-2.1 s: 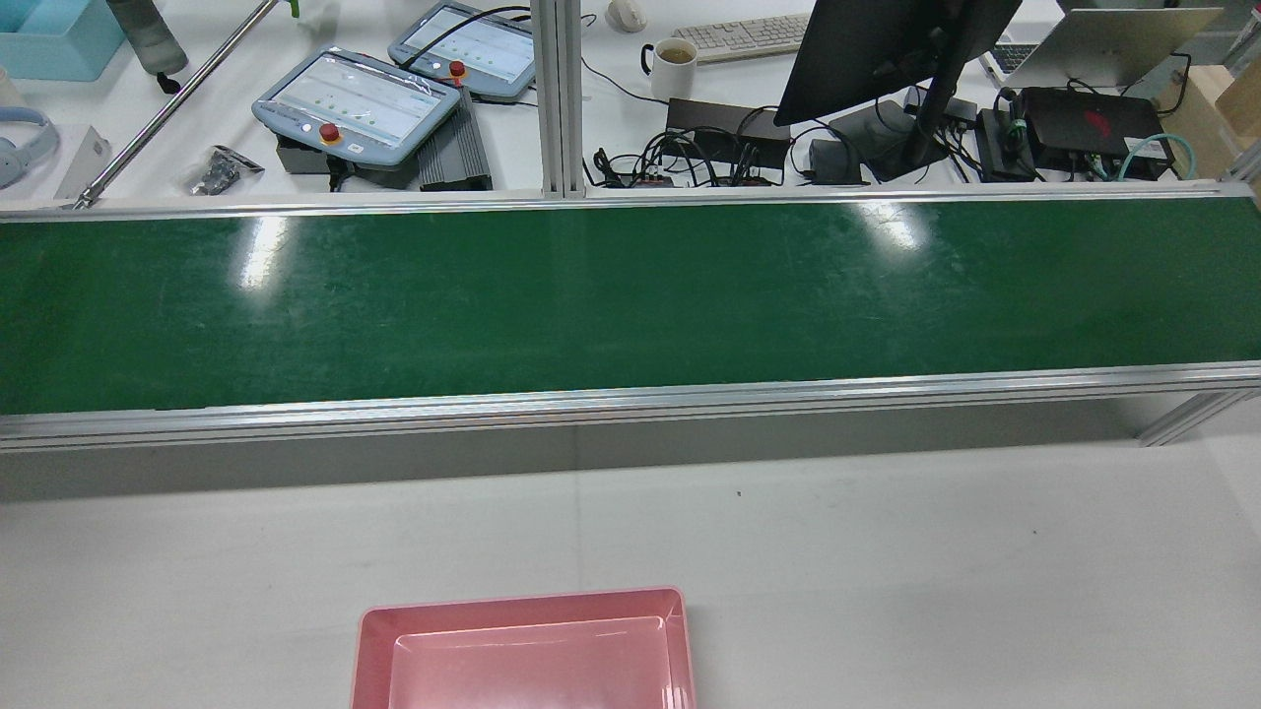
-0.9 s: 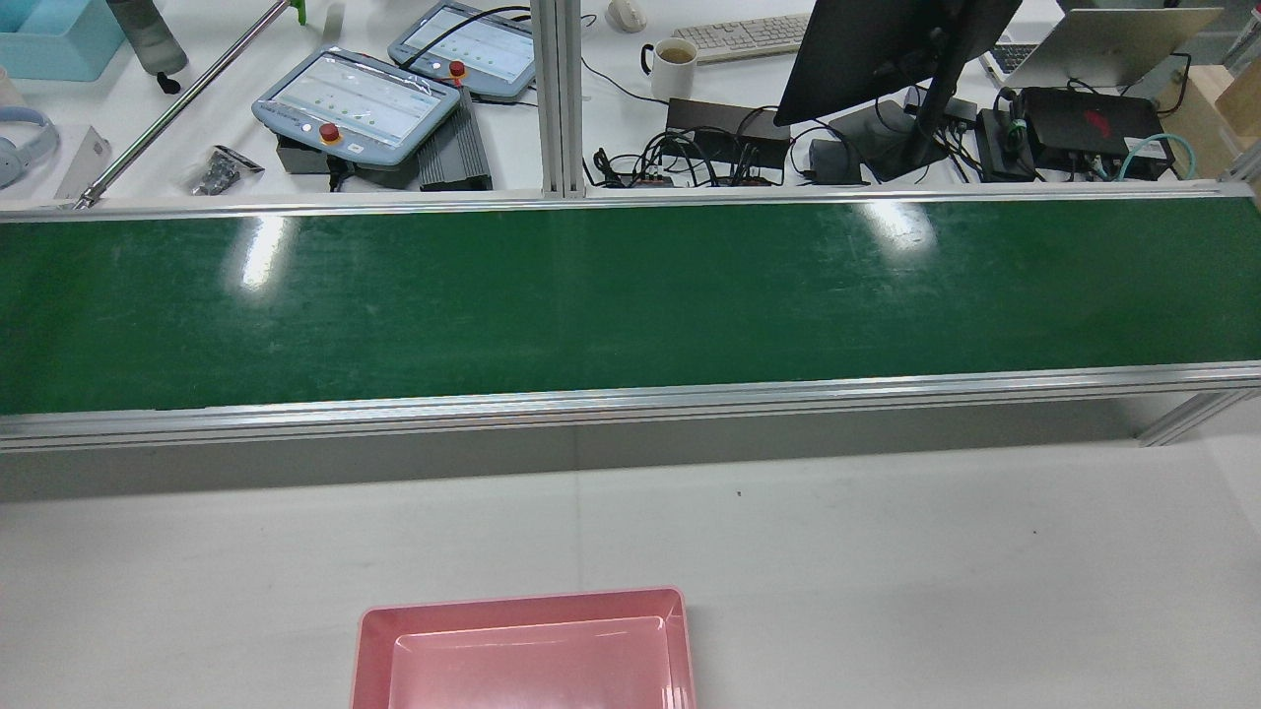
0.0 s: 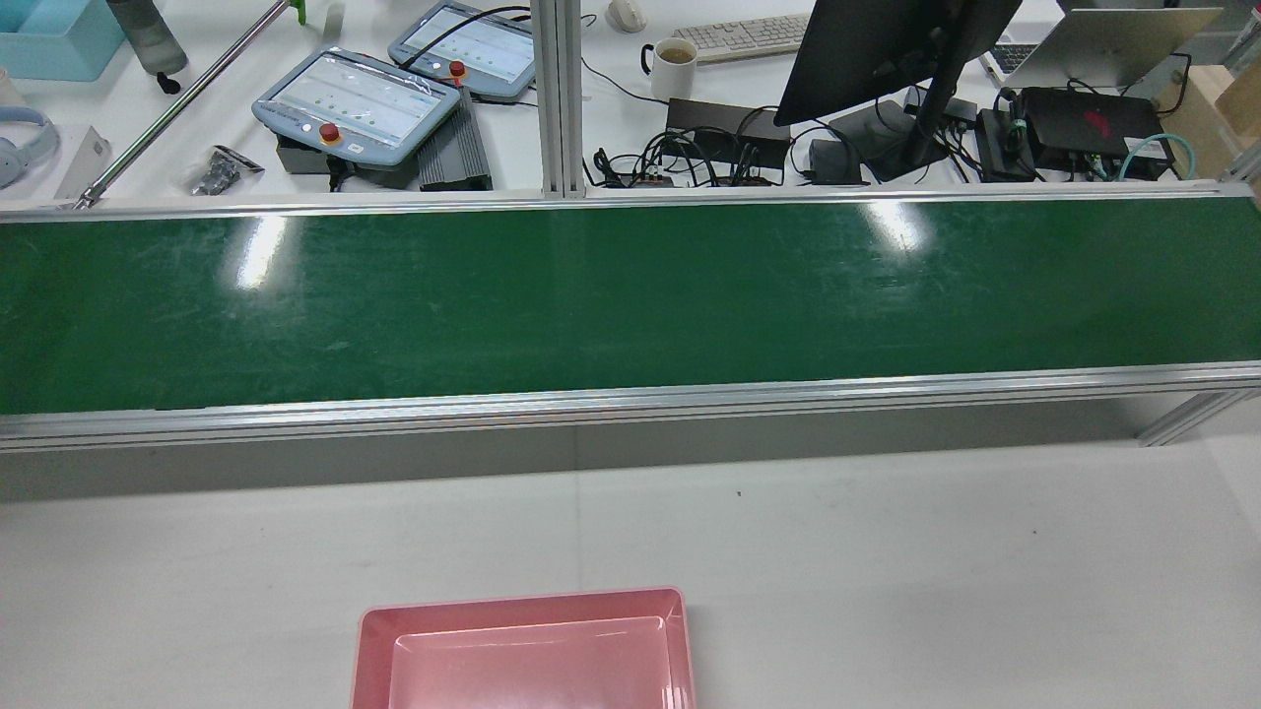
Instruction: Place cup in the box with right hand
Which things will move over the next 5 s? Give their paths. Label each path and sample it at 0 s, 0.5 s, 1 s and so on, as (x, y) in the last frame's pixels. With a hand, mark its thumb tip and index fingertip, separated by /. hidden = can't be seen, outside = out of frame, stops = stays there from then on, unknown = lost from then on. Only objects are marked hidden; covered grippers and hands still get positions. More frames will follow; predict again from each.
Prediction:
blue plastic cup: hidden hidden hidden (4, 276) (17, 264) (34, 251) (56, 245) (85, 244) (122, 242) (158, 242) (194, 239)
right robot hand: outside outside outside outside outside outside outside outside (1066, 133)/(1038, 65) (903, 134)/(905, 83) (794, 153)/(804, 101)

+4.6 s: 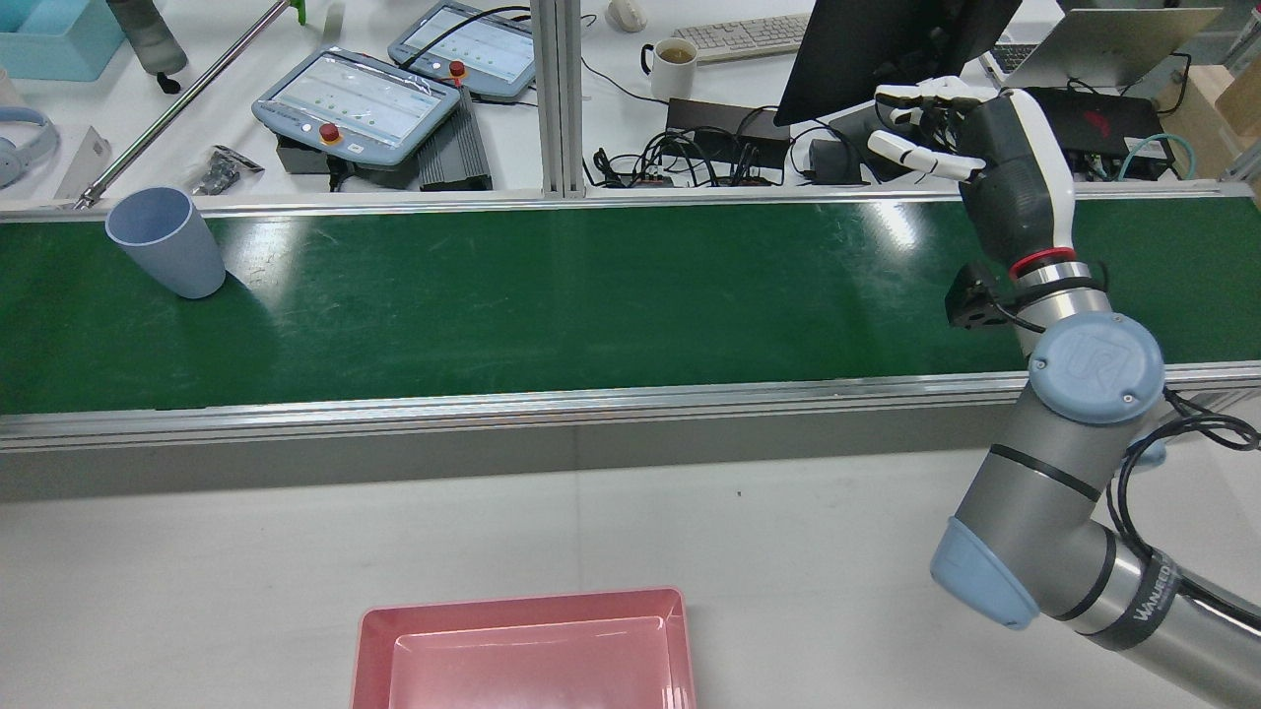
blue plastic cup: (167, 240) (206, 239) (242, 237) (277, 236) (312, 236) (348, 234) (385, 232) (419, 232) (453, 231) (488, 230) (522, 229)
right robot hand: (871, 140)/(877, 93) (762, 158)/(774, 104) (686, 185)/(696, 132) (666, 196)/(664, 158) (684, 189)/(674, 160) (696, 188)/(689, 153) (709, 187)/(705, 146) (701, 201)/(704, 151) (693, 216)/(703, 157) (686, 226)/(701, 159) (681, 230)/(697, 163)

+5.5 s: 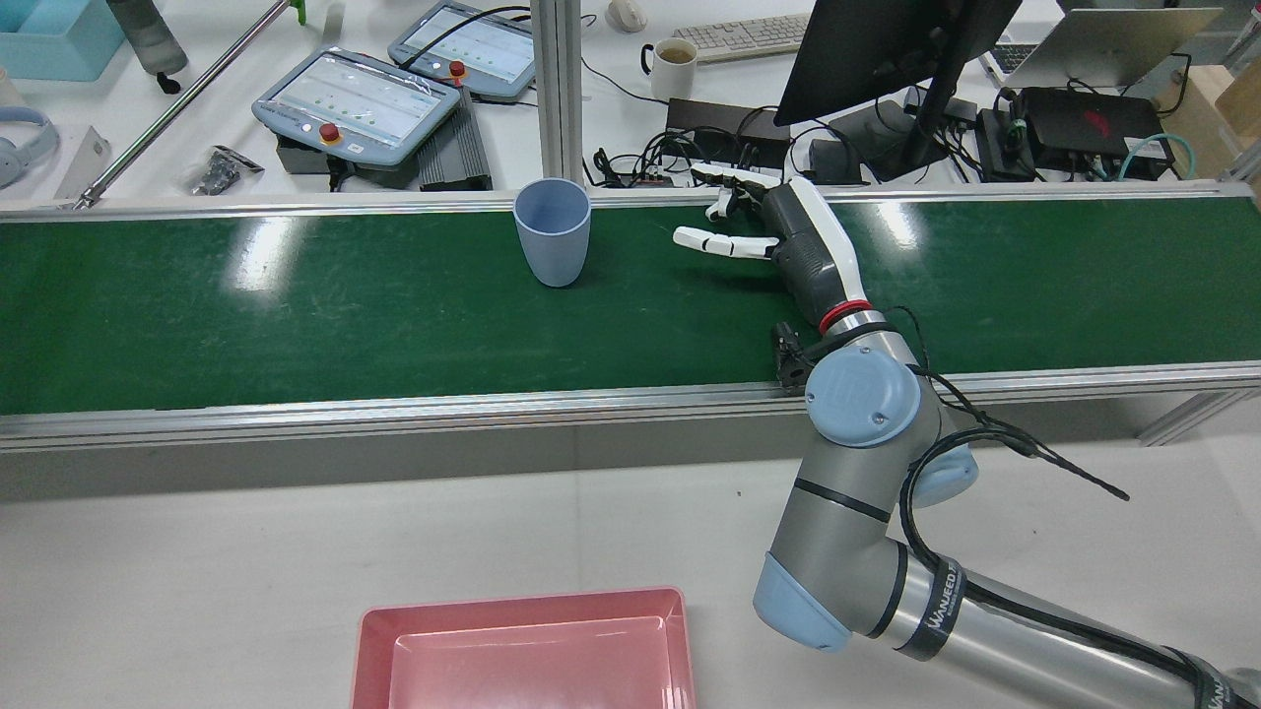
blue plastic cup: (554, 228) (588, 228) (620, 227) (653, 226) (687, 226) (720, 225) (752, 224) (785, 223) (814, 223) (844, 223) (876, 223)
right robot hand: (676, 234)/(694, 167) (686, 217)/(690, 169) (689, 208)/(691, 171) (777, 208)/(772, 151) (903, 206)/(879, 131) (1021, 204)/(975, 120) (1069, 208)/(1009, 119) (1021, 219)/(959, 130) (972, 236)/(911, 148) (954, 251)/(896, 162) (938, 253)/(882, 168)

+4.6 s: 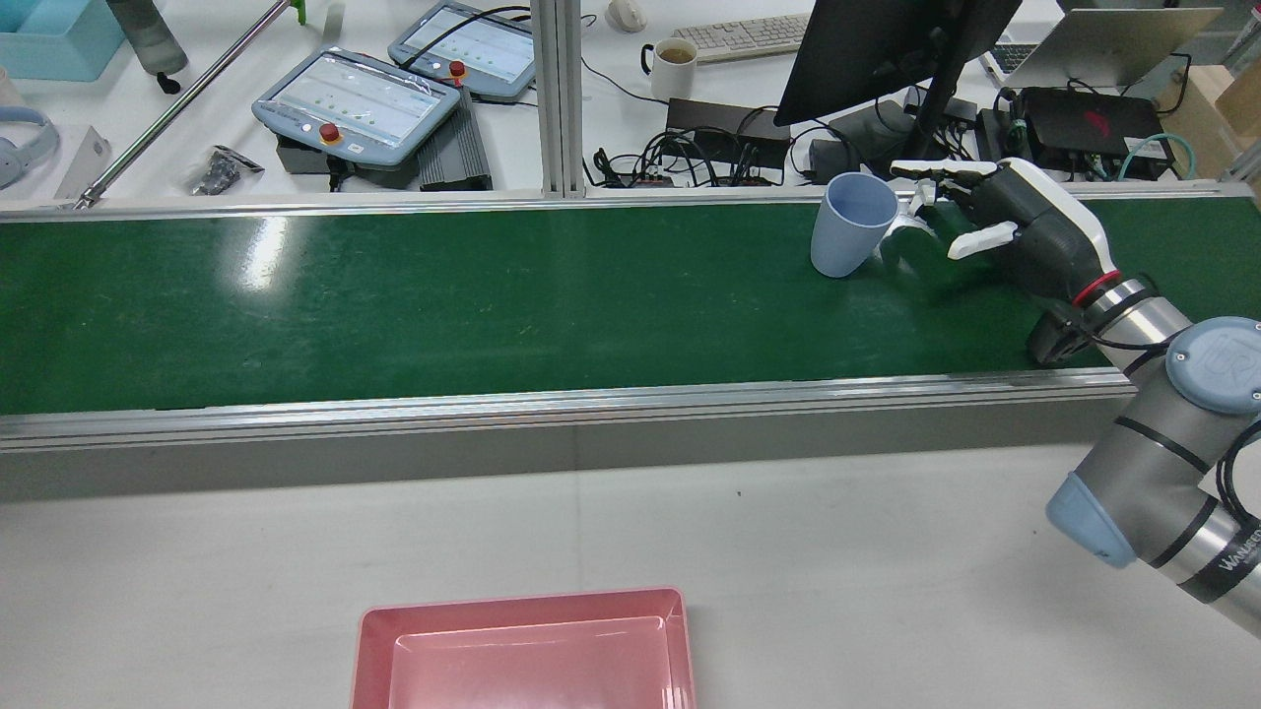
blue plastic cup: (853, 223) (885, 223) (915, 223) (928, 219) (935, 187) (844, 272) (684, 441) (561, 580) (553, 635) (609, 681) (617, 693)
right robot hand: (950, 254)/(893, 165) (933, 252)/(878, 170) (919, 254)/(868, 171) (920, 275)/(875, 185) (909, 215)/(873, 148) (810, 302)/(778, 235) (649, 494)/(615, 411) (534, 653)/(493, 556) (544, 703)/(487, 600) (523, 644)/(470, 549) (640, 614)/(556, 467)

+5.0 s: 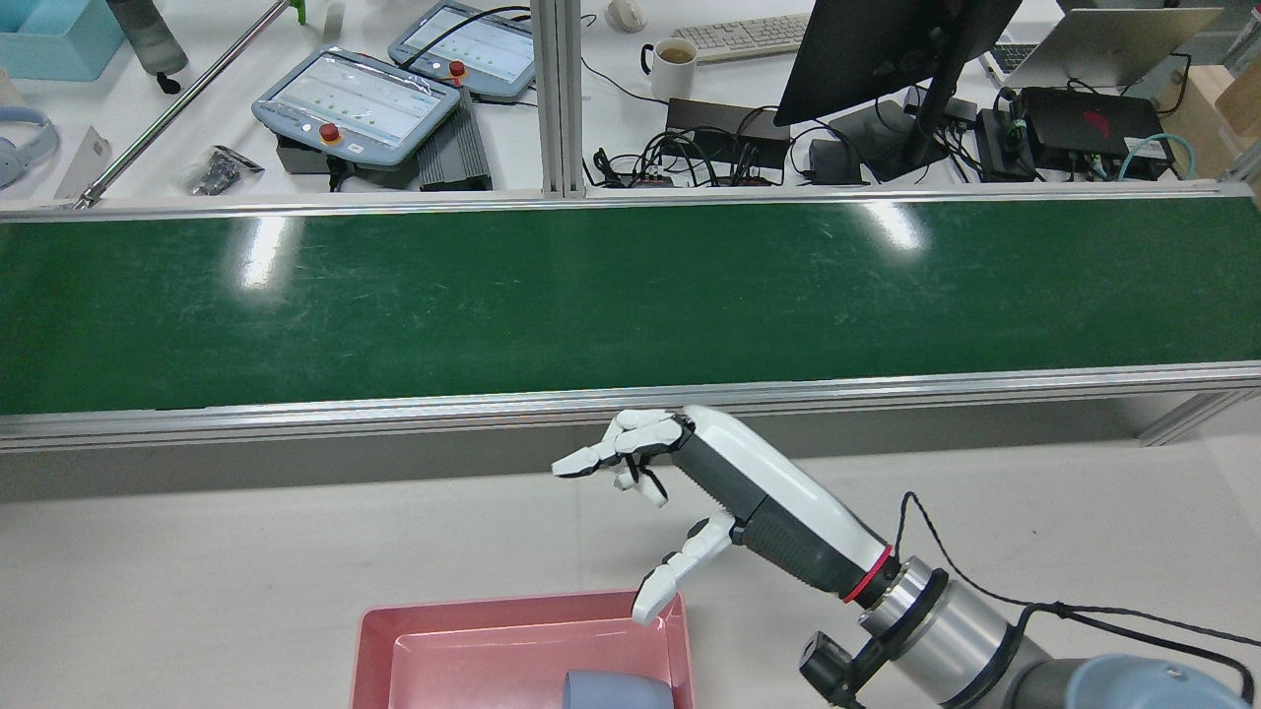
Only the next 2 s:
right robot hand: (638, 616)/(554, 469) (852, 375)/(776, 273) (1056, 162)/(993, 98) (1197, 127)/(1173, 52) outside

